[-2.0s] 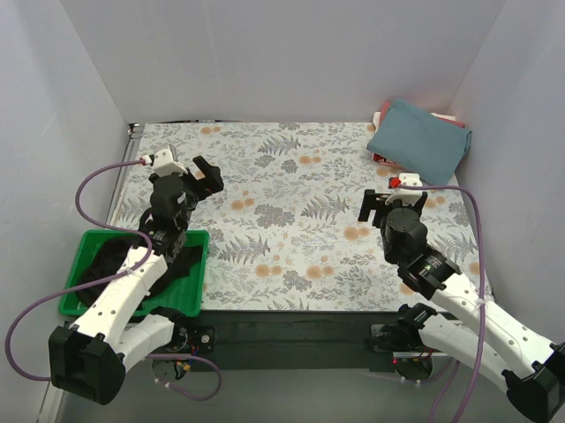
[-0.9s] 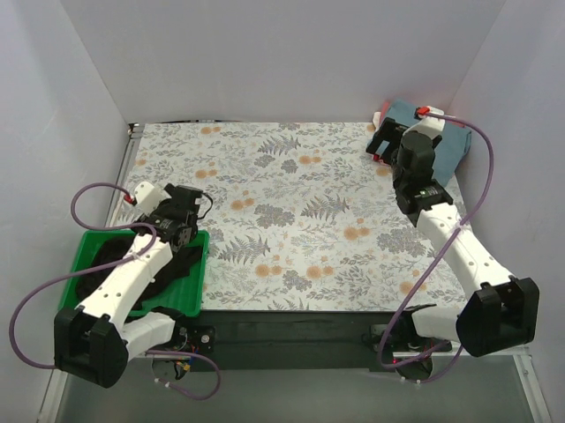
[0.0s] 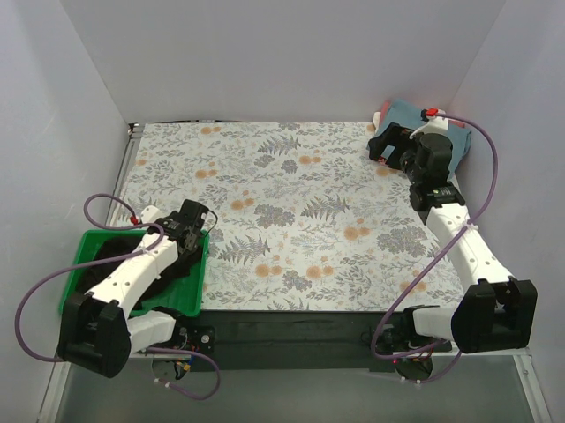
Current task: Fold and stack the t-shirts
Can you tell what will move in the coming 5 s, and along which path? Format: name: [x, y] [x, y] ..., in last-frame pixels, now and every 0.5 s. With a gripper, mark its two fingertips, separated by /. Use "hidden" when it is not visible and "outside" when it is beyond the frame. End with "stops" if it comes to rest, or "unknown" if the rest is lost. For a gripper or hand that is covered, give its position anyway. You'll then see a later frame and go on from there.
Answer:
black t-shirt: [134, 269] [134, 269] [147, 263] [196, 221] [249, 170] [272, 174] [283, 196] [290, 206] [291, 204] [293, 204] [294, 200]
robot's left gripper: [165, 265]/[185, 240] [174, 266]/[183, 254] [169, 225]/[171, 223] [181, 118]/[182, 116] [257, 63]/[258, 63] [302, 89]/[303, 89] [253, 166]/[277, 161] [286, 214]/[307, 216] [309, 230]/[329, 234] [315, 232]/[329, 236] [304, 232]/[306, 232]
robot's right gripper: [372, 140]/[399, 147] [372, 145]/[398, 151] [370, 146]/[396, 152] [364, 150]/[388, 155] [371, 149]/[396, 154] [384, 152]/[413, 157] [379, 177]/[407, 182] [363, 208]/[387, 211] [362, 210]/[385, 213] [361, 209]/[384, 212] [356, 211]/[378, 213]

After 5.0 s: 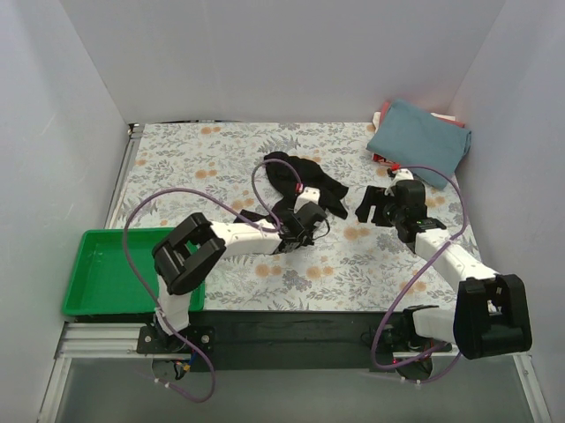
black t-shirt: [294, 200] [287, 199] [273, 203] [269, 204] [269, 204] [271, 204] [283, 191] [298, 196] [304, 199] stops
robot's left gripper: [304, 232]/[306, 232] [237, 197]/[239, 197] [226, 208]/[228, 208] [218, 207]/[220, 207] [218, 208]/[220, 208] [218, 209]/[219, 208] [221, 178]/[222, 178] [218, 146]/[232, 142] [233, 191]/[254, 186] [239, 203]/[257, 200] [249, 192]/[250, 192]
robot's right gripper: [356, 211]/[378, 213] [341, 217]/[362, 217] [333, 198]/[351, 199] [340, 197]/[354, 198] [342, 194]/[350, 194] [340, 195]/[340, 195] [379, 174]/[379, 174] [418, 184]/[418, 184] [408, 198]/[408, 198] stops

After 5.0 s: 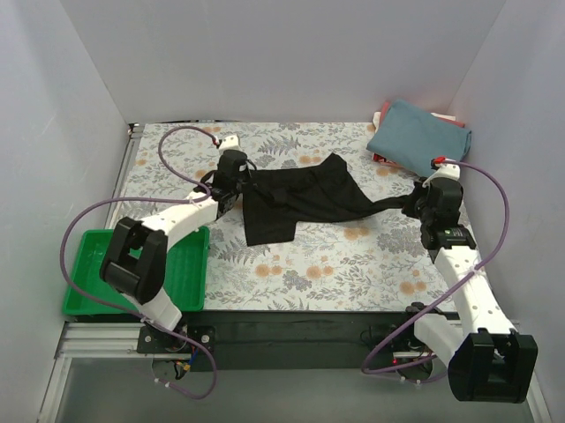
black t-shirt: [305, 196] [306, 200] [307, 201] [307, 201] [307, 201] [304, 199] [298, 196] [296, 202] [296, 202] [296, 196] [296, 185]
robot's left gripper: [247, 178]/[249, 178] [240, 184]/[241, 183] [239, 171]/[265, 166] [238, 221]/[258, 218] [245, 233]/[256, 231] [251, 228]/[253, 228] [217, 163]/[219, 163] [218, 184]/[220, 183] [215, 183]/[217, 183] [214, 183]/[216, 183] [199, 175]/[201, 174]
robot's right gripper: [408, 197]/[408, 197] [428, 193]/[428, 193] [418, 203]/[418, 203] [412, 203]/[412, 203] [411, 204]/[411, 204] [405, 204]/[405, 204] [398, 205]/[406, 207] [365, 222]/[375, 223] [361, 214]/[371, 215] [364, 217]/[365, 217] [379, 190]/[379, 190]

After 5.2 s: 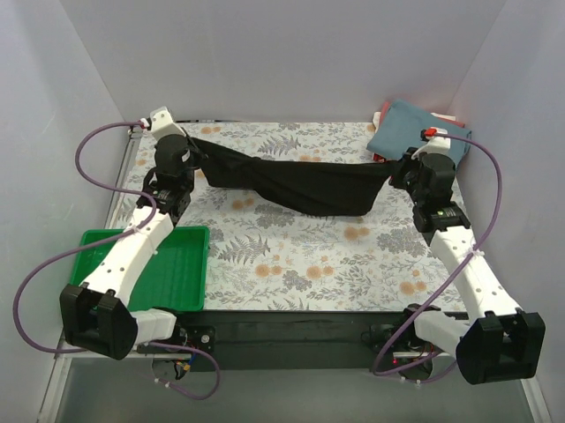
black t-shirt: [296, 181] [310, 166] [317, 177] [317, 196] [311, 146] [321, 157] [325, 188] [317, 219] [307, 231] stops
robot's left gripper: [190, 142]/[192, 141] [180, 122]/[182, 121] [151, 90]/[154, 89] [219, 91]/[221, 91] [204, 78]/[207, 78] [176, 83]/[178, 84] [167, 61]/[170, 63] [238, 57]/[240, 57] [243, 129]/[267, 129] [243, 137]/[266, 135] [246, 173]/[266, 169]
robot's right gripper: [394, 163]/[394, 163] [427, 143]/[427, 143] [489, 118]/[489, 118] [418, 107]/[418, 107] [426, 106]/[426, 106] [470, 116]/[470, 116] [514, 128]/[514, 128] [447, 129]/[447, 129] [411, 152]/[441, 164] [368, 181]/[394, 186] [357, 206]/[381, 210]

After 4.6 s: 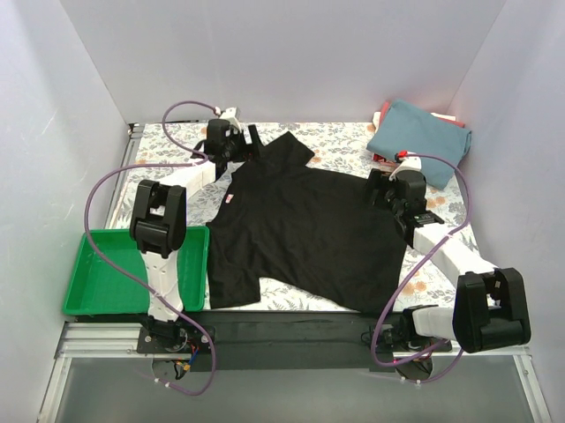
black t-shirt: [307, 229] [307, 229] [310, 221] [313, 211] [313, 205] [313, 205] [313, 205] [314, 204] [318, 197] stops
robot's left gripper: [244, 152]/[266, 149] [246, 173]/[266, 168] [250, 165]/[270, 160] [257, 153]/[276, 150] [261, 149]/[279, 146] [261, 146]/[280, 144] [246, 168]/[267, 164] [249, 182]/[269, 177] [255, 167]/[275, 164] [255, 166]/[275, 163] [228, 183]/[248, 178]
robot's right gripper: [363, 188]/[388, 192] [357, 210]/[381, 214] [365, 207]/[389, 213] [370, 201]/[393, 209] [370, 200]/[393, 206] [360, 195]/[384, 198] [344, 219]/[366, 221] [345, 224]/[368, 226] [352, 210]/[374, 214] [351, 208]/[373, 211] [353, 201]/[376, 203]

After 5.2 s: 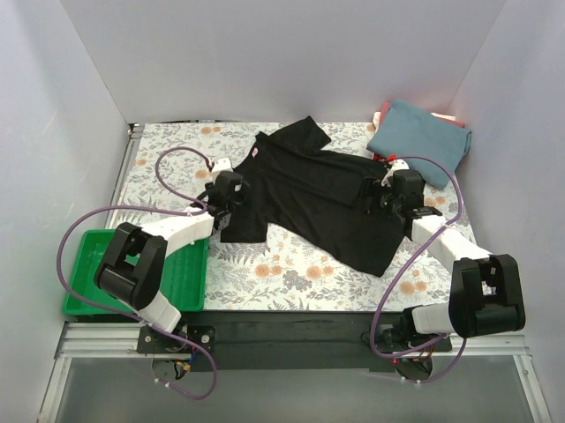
robot's left gripper: [226, 202]/[244, 198] [222, 226]/[239, 221] [223, 232]/[239, 227] [232, 232]/[247, 228] [230, 236]/[246, 231] [222, 245]/[237, 241] [225, 246]/[233, 243] [232, 241]/[234, 240] [226, 231]/[228, 231] stops
robot's right gripper: [353, 203]/[375, 205] [351, 206]/[374, 208] [350, 206]/[373, 208] [351, 208]/[373, 210] [350, 208]/[373, 210] [350, 208]/[373, 210] [350, 208]/[373, 210] [342, 225]/[365, 225] [361, 258]/[384, 263] [372, 275]/[391, 280] [378, 271]/[378, 271]

